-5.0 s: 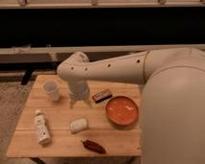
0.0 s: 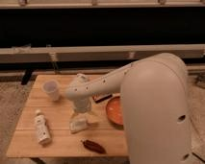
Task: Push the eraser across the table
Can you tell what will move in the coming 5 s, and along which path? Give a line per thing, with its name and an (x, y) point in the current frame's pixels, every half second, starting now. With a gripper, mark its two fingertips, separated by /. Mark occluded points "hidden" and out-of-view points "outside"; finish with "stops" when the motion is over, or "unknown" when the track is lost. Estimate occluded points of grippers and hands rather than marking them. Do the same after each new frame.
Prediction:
robot's right gripper: (73, 117)/(93, 114) (74, 118)/(94, 115) (82, 119)/(89, 118) (85, 120)/(87, 119) (86, 120)/(88, 119) (83, 119)/(91, 118) (79, 108)/(98, 102) (76, 102)/(94, 96) (72, 105)/(90, 98) (71, 105)/(89, 99) (70, 105)/(88, 99)

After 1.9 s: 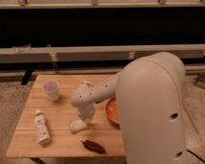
robot's right gripper: (85, 120)/(88, 119) (84, 120)/(91, 119) (80, 110)/(97, 105) (77, 103)/(95, 97) (73, 104)/(91, 98) (71, 106)/(88, 99) (71, 105)/(88, 99) (66, 107)/(84, 99) (67, 108)/(85, 100) (67, 110)/(85, 101) (65, 111)/(83, 102)

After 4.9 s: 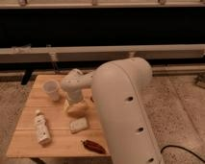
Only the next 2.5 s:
robot's right gripper: (65, 110)/(83, 102) (65, 112)/(83, 103) (67, 110)/(85, 102) (72, 107)/(90, 100) (78, 104)/(95, 97) (83, 100)/(100, 93)

